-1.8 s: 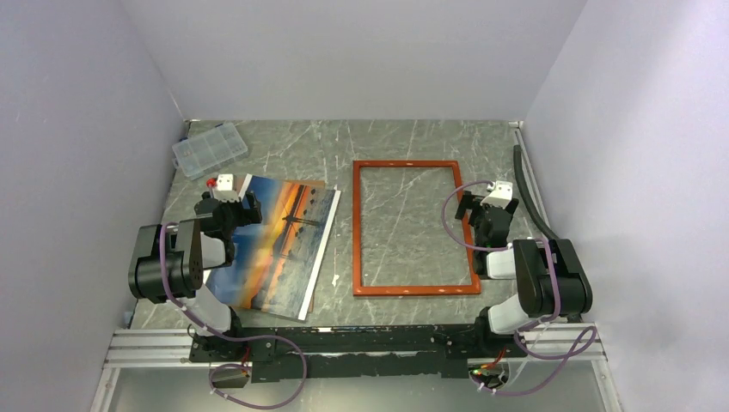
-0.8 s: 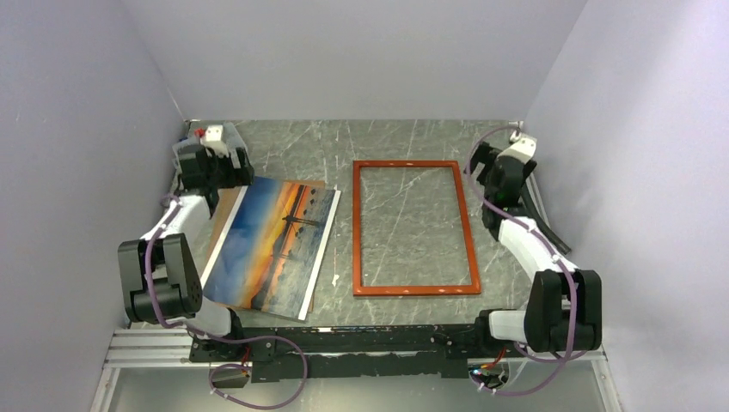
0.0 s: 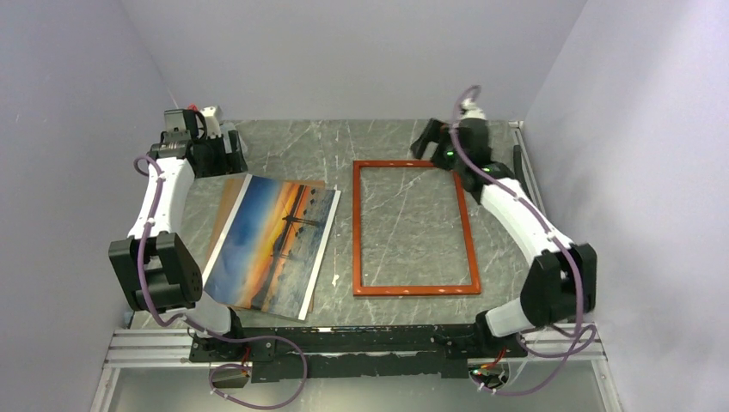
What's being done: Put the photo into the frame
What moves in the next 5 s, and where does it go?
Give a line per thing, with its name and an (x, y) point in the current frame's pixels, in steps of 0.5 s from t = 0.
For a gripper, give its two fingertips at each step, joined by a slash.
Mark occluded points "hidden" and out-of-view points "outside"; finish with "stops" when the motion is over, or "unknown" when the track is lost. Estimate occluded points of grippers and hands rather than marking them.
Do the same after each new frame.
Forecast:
wooden picture frame: (412, 226) (412, 226) (412, 226) (408, 225) (386, 200) (365, 188) (350, 191) (345, 192) (355, 190) (364, 188) (376, 185)
robot's left gripper: (218, 172)/(246, 168) (211, 179)/(239, 176) (208, 183)/(239, 179) (206, 185)/(237, 181) (217, 190)/(246, 187) (256, 188)/(283, 191) (270, 182)/(297, 186) (290, 173)/(316, 179) (316, 160)/(342, 169) (324, 151)/(351, 160) (332, 143)/(359, 150)
robot's right gripper: (410, 147)/(438, 156) (353, 182)/(385, 180) (344, 217)/(369, 213) (350, 220)/(357, 220) (329, 191)/(336, 191) (321, 163)/(328, 165) (309, 156)/(313, 161) (313, 143)/(321, 156) (335, 134)/(347, 151) (353, 143)/(370, 157) (368, 154)/(388, 161)

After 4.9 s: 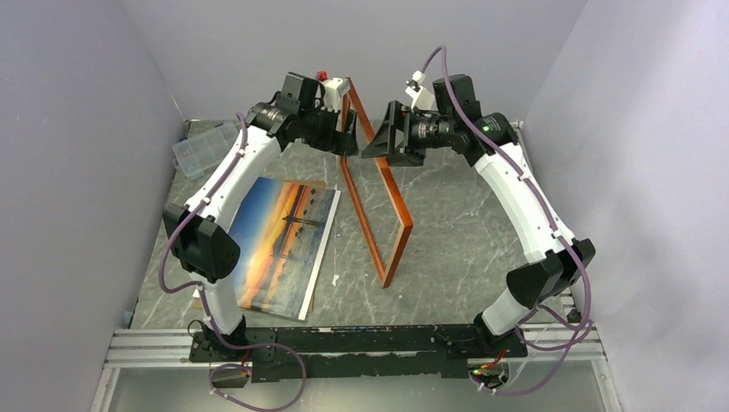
wooden picture frame: (375, 186) (386, 184) (392, 192) (391, 205) (390, 216) (389, 219) (389, 224) (390, 226) (390, 226) (399, 224) (404, 222)
robot's left gripper: (332, 144)/(358, 151) (325, 153)/(352, 160) (298, 174)/(326, 181) (284, 181)/(311, 188) (283, 191)/(309, 199) (283, 192)/(309, 202) (278, 193)/(304, 203) (256, 189)/(284, 196) (194, 198)/(225, 199) (179, 218)/(210, 217) (176, 230)/(206, 231)
robot's right gripper: (364, 154)/(383, 162) (389, 161)/(406, 163) (416, 183)/(424, 184) (430, 210)/(438, 211) (442, 231)/(449, 231) (444, 243)/(451, 243) (442, 250)/(452, 250) (414, 231)/(439, 232) (323, 243)/(347, 237) (335, 249)/(356, 243) (331, 239)/(356, 235)

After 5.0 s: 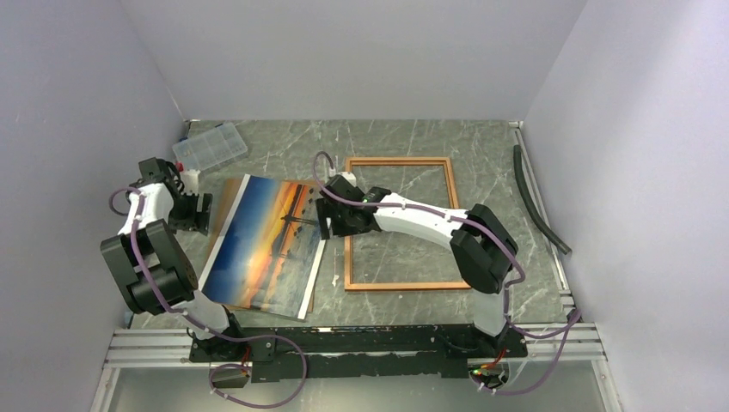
sunset photo: (270, 245) (270, 245) (269, 243) (267, 242) (264, 240) (261, 238) (256, 236) (253, 233) (251, 232) (241, 235) (231, 237)
clear plastic sheet: (270, 245) (270, 245) (269, 243) (267, 242) (264, 240) (261, 238) (256, 236) stops
robot's left gripper: (177, 232)/(206, 233) (191, 239)/(216, 239) (210, 240)/(226, 240) (213, 239)/(222, 239) (211, 237)/(218, 237) (212, 236)/(219, 236) (213, 235)/(220, 236) (215, 235)/(222, 235) (222, 234)/(228, 234) (214, 234)/(220, 234) (198, 234)/(204, 234)
robot's right gripper: (324, 236)/(350, 232) (307, 241)/(332, 240) (302, 227)/(326, 231) (301, 218)/(319, 229) (299, 212)/(313, 223) (290, 215)/(307, 223) (283, 214)/(298, 220) (273, 211)/(287, 218) (265, 210)/(279, 215) (282, 212)/(294, 220) (284, 205)/(292, 214)

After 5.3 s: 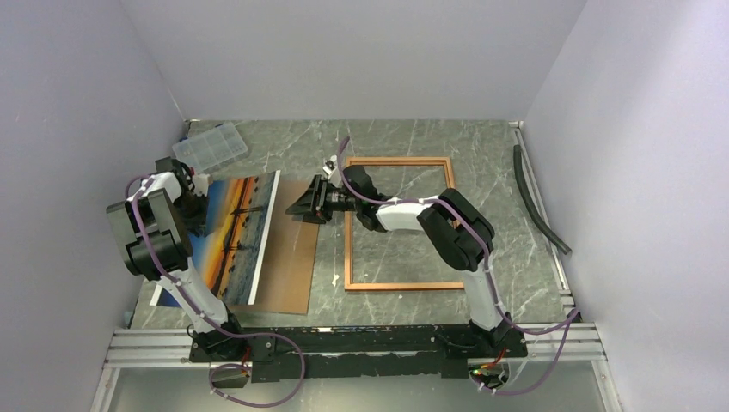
sunset photo: (223, 239) (224, 239) (250, 241) (252, 242) (252, 242) (249, 242) stops
brown backing board: (263, 242) (268, 244) (295, 242) (295, 242) (295, 242) (292, 240) stops
clear plastic sheet: (252, 236) (274, 232) (350, 217) (383, 216) (403, 216) (410, 216) (406, 215) (397, 215) (383, 223) (378, 229) (376, 231)
robot's left gripper: (200, 236)/(204, 236) (208, 234)/(213, 234) (238, 225)/(244, 225) (290, 202)/(297, 206) (328, 215)/(336, 222) (327, 213)/(335, 220) (309, 212)/(317, 221) (311, 197)/(326, 209) (319, 224)/(324, 227) stops
robot's right gripper: (286, 212)/(292, 218) (313, 203)/(313, 203) (380, 179)/(380, 179) (426, 176)/(426, 176) (448, 191)/(448, 192) (456, 193)/(456, 194) (450, 192)/(450, 192) (437, 190)/(437, 190) (428, 209)/(432, 212) (419, 229)/(430, 242) (418, 238)/(427, 252)

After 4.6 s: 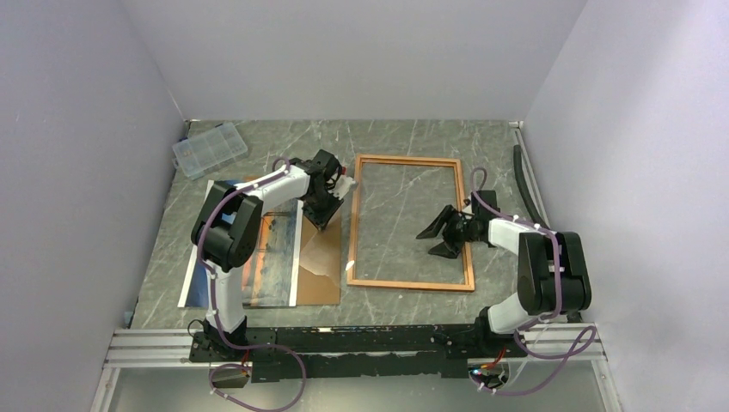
wooden picture frame: (410, 222) (410, 222) (410, 222) (410, 222) (410, 222) (409, 222) (404, 225) (397, 228) (379, 234) (383, 243) (385, 244)
sunset photo: (245, 241) (245, 241) (245, 241) (245, 241) (245, 241) (244, 241) (242, 241) (236, 239) (223, 242) stops
brown backing board: (288, 239) (288, 239) (288, 239) (288, 239) (288, 239) (288, 239) (285, 239) (279, 238) (263, 234) stops
clear plastic sheet: (377, 230) (376, 231) (377, 228) (382, 223) (395, 214) (411, 206) (406, 207) (398, 208) (378, 217) stops
robot's left gripper: (320, 228)/(324, 231) (320, 229)/(323, 231) (319, 233)/(321, 235) (321, 238)/(324, 240) (318, 207)/(332, 215) (341, 216)/(353, 222) (351, 220)/(356, 223) (337, 222)/(342, 225) (319, 224)/(322, 226) (326, 235)/(330, 237) (295, 206)/(307, 208)
robot's right gripper: (418, 236)/(429, 250) (412, 243)/(422, 256) (416, 236)/(420, 241) (413, 227)/(414, 229) (434, 187)/(435, 188) (461, 189)/(461, 189) (457, 197)/(457, 197) (433, 200)/(433, 200) (412, 204)/(413, 204) (418, 205)/(418, 205) (414, 195)/(414, 195)

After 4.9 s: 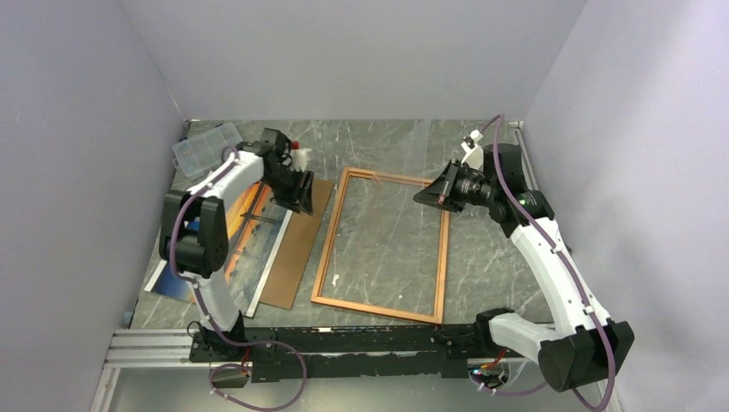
clear plastic sheet: (378, 214) (377, 226) (380, 236) (382, 240) (382, 243) (382, 244) (383, 244) (384, 241) (385, 238) (383, 234) (383, 230)
robot's left gripper: (301, 212)/(313, 214) (279, 205)/(293, 206) (282, 216)/(295, 217) (305, 225)/(314, 227) (309, 230)/(317, 232) (311, 231)/(318, 233) (317, 232)/(324, 234) (319, 231)/(324, 233) (321, 236)/(325, 237) (325, 244)/(325, 244) (325, 245)/(325, 245)
robot's right gripper: (415, 197)/(415, 197) (407, 197)/(407, 197) (419, 229)/(419, 229) (423, 234)/(423, 234) (430, 241)/(430, 241) (430, 244)/(430, 244) (432, 239)/(432, 239) (433, 234)/(434, 234) (432, 231)/(432, 231) (427, 220)/(427, 220) (419, 216)/(419, 216)

